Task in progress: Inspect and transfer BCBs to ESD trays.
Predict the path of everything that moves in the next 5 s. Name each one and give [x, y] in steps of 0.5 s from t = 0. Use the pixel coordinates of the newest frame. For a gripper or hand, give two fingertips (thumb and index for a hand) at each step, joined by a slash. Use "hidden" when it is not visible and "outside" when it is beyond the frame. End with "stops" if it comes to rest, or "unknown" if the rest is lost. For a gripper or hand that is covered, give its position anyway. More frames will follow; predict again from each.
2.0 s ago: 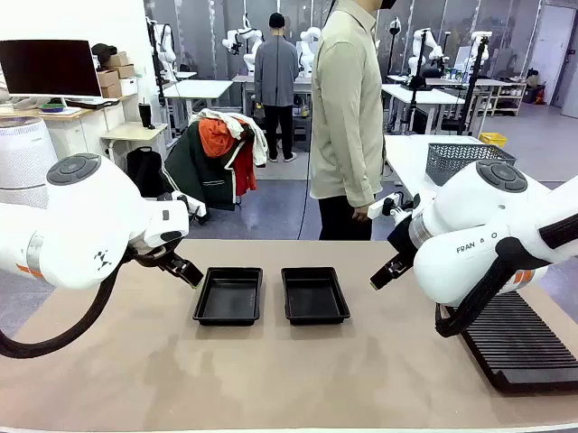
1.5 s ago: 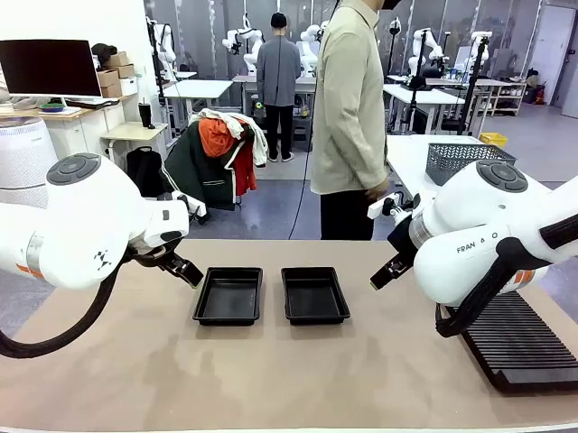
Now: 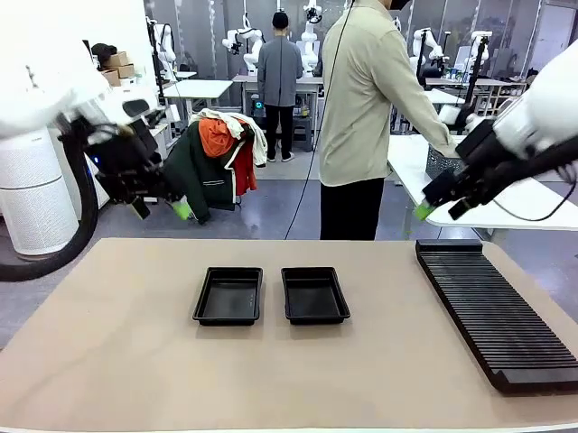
green circuit board: hidden [471, 110] [457, 102] [452, 97] [457, 104] [459, 106] [461, 101] [460, 102] [457, 103] [453, 111] [456, 109]
hand on the left: [463, 164]/[471, 168] [479, 109]/[483, 114] [460, 101]/[464, 104] [453, 95]/[458, 99] [431, 112]/[435, 117] [437, 111]/[440, 115] [456, 101]/[459, 104] [458, 101]/[462, 105] [457, 103]/[460, 106] [455, 109]/[460, 114] [456, 106]/[459, 116]
hand on the right: outside [397, 120]/[396, 129] [417, 93]/[421, 98] [450, 88]/[460, 86] [456, 96]/[466, 94] [455, 99]/[464, 99] [449, 95]/[457, 97] [446, 95]/[453, 98] [445, 96]/[452, 99] [441, 99]/[447, 102] [427, 103]/[433, 106]
robot's left gripper: [185, 218]/[149, 217] [184, 158]/[147, 174] [166, 119]/[128, 146] [154, 101]/[114, 131] [149, 91]/[108, 119] [142, 86]/[96, 113] [140, 83]/[89, 107] [136, 77]/[84, 100] [138, 84]/[83, 104] stops
robot's right gripper: [449, 218]/[417, 218] [499, 190]/[467, 174] [525, 168]/[495, 139] [545, 146]/[515, 114] [570, 117]/[540, 83] [576, 116]/[546, 84] outside/[556, 84] outside/[559, 80] outside/[561, 79] outside/[563, 86] outside/[563, 85]

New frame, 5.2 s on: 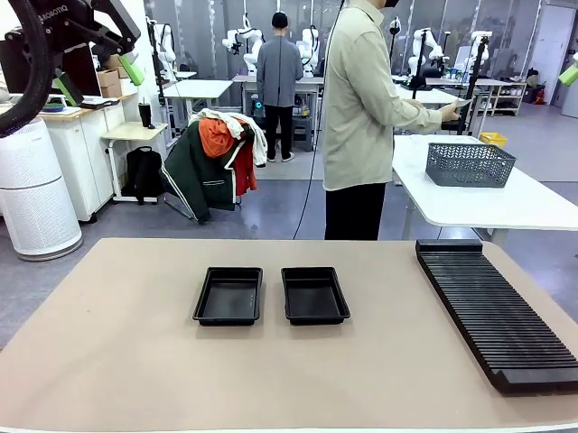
green circuit board: [459, 105] [453, 107] [443, 102] [422, 127] [421, 168] [474, 238] [482, 278] [484, 283] stops
hand on the left: [456, 103]/[459, 115] [456, 107]/[459, 115] [442, 96]/[447, 113] [407, 126]/[412, 139] [360, 173]/[362, 189] [312, 204]/[313, 214] [303, 211]/[303, 219] [296, 213]/[298, 221] [285, 219]/[283, 227] [288, 228]/[283, 234] [338, 211]/[334, 218]
hand on the right: [419, 106]/[425, 108] [415, 109]/[422, 112] [427, 93]/[433, 91] [420, 117]/[427, 118] [428, 159]/[437, 160] [475, 225]/[482, 231] [482, 264]/[489, 272] [484, 271]/[491, 280] [444, 229]/[452, 238] [408, 195]/[415, 204] [399, 192]/[404, 200]
robot's left gripper: [138, 83]/[83, 102] [143, 81]/[89, 100] [144, 72]/[89, 91] stops

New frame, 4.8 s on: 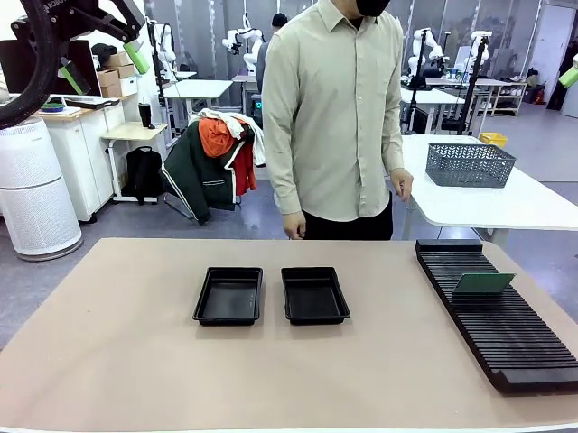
green circuit board: hidden hidden hidden hidden hidden [467, 92] [459, 93] [461, 99] [460, 106] [454, 103] [454, 103]
hand on the left: [303, 234]/[297, 240] [391, 178]/[389, 186] [466, 143]/[471, 146] [469, 162]/[478, 166] [473, 156]/[480, 161] [471, 97]/[477, 103] [463, 87]/[468, 89] [461, 97]/[465, 92] [440, 116]/[441, 121] [446, 108]/[448, 112] [451, 106]/[453, 109]
hand on the right: [399, 192]/[404, 200] outside outside outside outside [443, 78]/[452, 75] [450, 83]/[461, 82] [458, 89]/[471, 86] [462, 97]/[474, 95] [453, 97]/[464, 98] [446, 97]/[455, 99]
robot's right gripper: outside/[563, 87] outside/[567, 96] outside/[567, 146] [551, 176]/[548, 194] [529, 203]/[537, 228] [508, 226]/[521, 255] [496, 244]/[511, 272] [490, 255]/[504, 282] [484, 261]/[496, 289] stops

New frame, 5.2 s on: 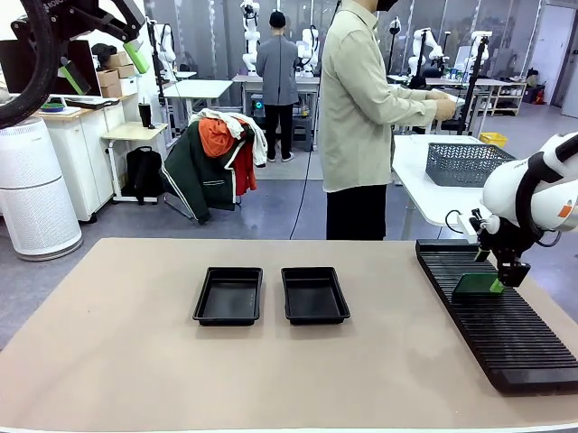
green circuit board: [484, 283] [484, 283] [484, 283] [484, 283] [483, 282] [485, 277] [487, 270] [491, 258] [521, 213] [535, 207] [554, 236]
green circuit board: [453, 103] [452, 103] [451, 111] [451, 112] [453, 108] [449, 108] [440, 109] [428, 116] [407, 141] [445, 177] [464, 226]
hand on the left: [452, 105]/[455, 108] [452, 106]/[455, 109] [450, 111]/[453, 120] [453, 108]/[455, 121] [456, 105]/[457, 117] [451, 104]/[453, 117] [442, 103]/[447, 118] [428, 109]/[434, 123] [383, 152]/[385, 166] [328, 187]/[333, 198] [307, 195]/[313, 205]
hand on the right: [443, 97]/[451, 100] [440, 97]/[447, 101] [440, 101]/[446, 104] [432, 107]/[437, 109] [420, 110]/[426, 112] [419, 108]/[426, 109] [424, 103]/[430, 104] [425, 104]/[432, 104] [409, 134]/[416, 137] [447, 168]/[454, 175] [465, 215]/[471, 223]
robot's right gripper: [480, 263]/[493, 290] [483, 266]/[496, 289] [483, 271]/[493, 288] [485, 275]/[492, 286] [488, 279]/[490, 284] [489, 281]/[490, 281] [492, 277]/[492, 278] [499, 258]/[500, 259] [528, 211]/[529, 212] [543, 200]/[543, 200] outside

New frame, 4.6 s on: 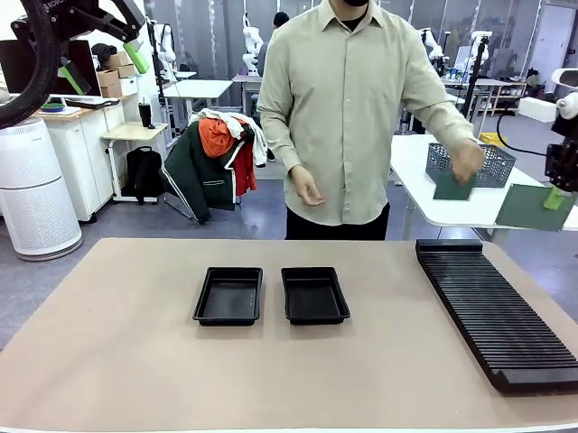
green circuit board: [536, 207] [559, 244] [576, 272] [576, 272] [576, 272] [574, 271] [546, 263] [468, 250] [390, 238] [326, 243] [269, 249]
green circuit board: [455, 185] [467, 236] [476, 277] stops
hand on the left: [317, 193]/[323, 203] [304, 196]/[311, 205] [291, 202]/[298, 210] [277, 220]/[281, 227] [273, 231]/[269, 238] [308, 232]/[304, 239] [345, 218]/[342, 226] [407, 181]/[409, 186] [469, 144]/[475, 147] [477, 148]/[483, 152] [484, 142]/[490, 148]
hand on the right: [457, 175]/[464, 182] [467, 225]/[473, 233] [474, 256]/[480, 264] [456, 218]/[464, 223] [397, 209]/[399, 217] [386, 198]/[388, 205] [381, 182]/[383, 188] outside outside outside outside
robot's right gripper: [546, 206]/[547, 207] outside outside outside outside outside outside [485, 254]/[485, 253] [393, 241]/[392, 240] [320, 244]/[319, 243] [271, 251]/[270, 250]

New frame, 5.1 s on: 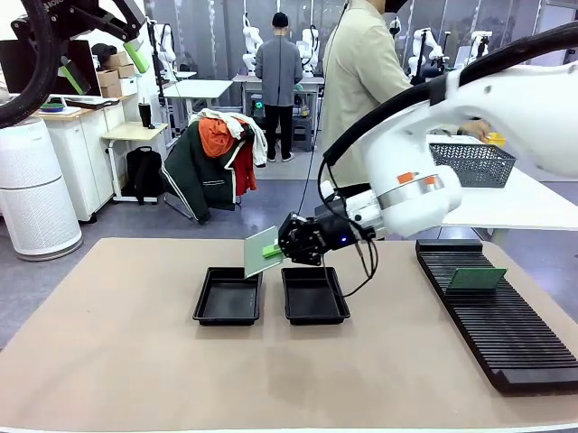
green circuit board: [264, 252] [242, 270] [228, 278] [225, 283] [222, 289] [222, 290] [223, 293] [226, 296] [230, 299] stops
hand on the left: [484, 133]/[490, 140] [453, 97]/[460, 101] [455, 98]/[461, 102] [442, 105]/[447, 109] [436, 109]/[440, 113] [439, 108]/[443, 112] [438, 108]/[443, 112] [435, 108]/[439, 112] [434, 112]/[439, 117] [435, 118]/[442, 124] outside
hand on the right: outside outside outside outside [417, 92]/[425, 92] [414, 93]/[422, 94] [413, 94]/[421, 95] [420, 94]/[428, 93] [421, 100]/[427, 99] [413, 107]/[418, 109] outside
robot's right gripper: [265, 255]/[264, 254] [244, 271]/[243, 270] [231, 280]/[231, 279] [225, 283]/[225, 283] [224, 287]/[223, 286] [225, 288]/[224, 288] [225, 289]/[223, 287] [233, 295]/[222, 286] [239, 296]/[216, 281] [264, 286]/[228, 274] [278, 259]/[238, 256]

